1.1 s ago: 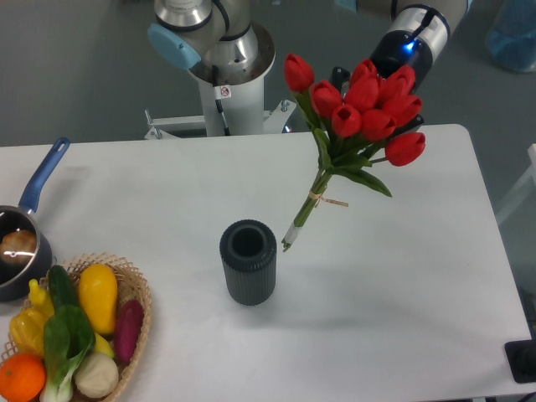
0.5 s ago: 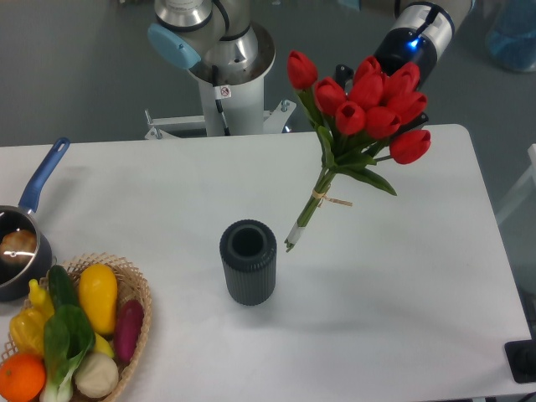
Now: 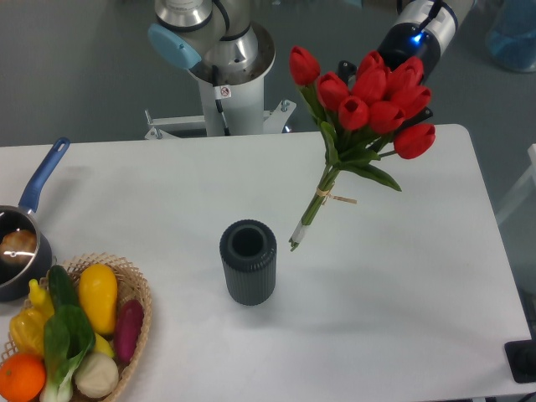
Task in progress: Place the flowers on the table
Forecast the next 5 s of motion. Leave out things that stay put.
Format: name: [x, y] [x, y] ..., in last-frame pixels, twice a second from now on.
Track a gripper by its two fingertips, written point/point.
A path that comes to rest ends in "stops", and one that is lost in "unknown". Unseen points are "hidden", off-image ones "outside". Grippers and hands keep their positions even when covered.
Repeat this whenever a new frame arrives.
red tulip bouquet: [359, 126] [367, 153] [377, 169] [380, 181] [382, 189] [377, 202] [372, 213] [365, 226] [358, 240] [354, 247] [353, 251]
gripper: [360, 154]/[338, 141] [363, 172]/[342, 160] [383, 180]/[363, 172] [393, 182]/[374, 177] [399, 180]/[381, 175] [392, 192]/[375, 187] [387, 198]/[372, 192] [377, 211]/[362, 205] [378, 220]/[363, 213] [371, 228]/[357, 221] [383, 233]/[351, 217]

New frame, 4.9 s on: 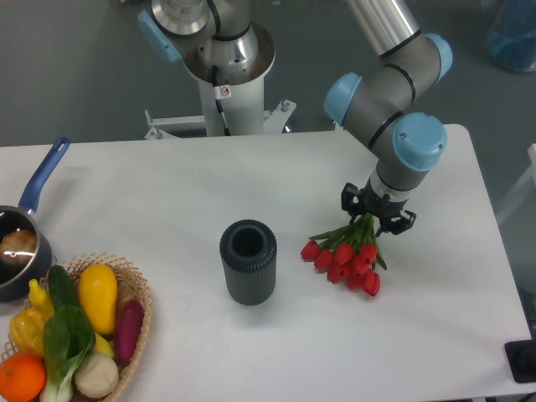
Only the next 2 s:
gripper: [380, 232]/[352, 219] [396, 232]/[354, 213] [414, 224]/[364, 208] [396, 239]/[344, 219] [397, 230]/[344, 211]

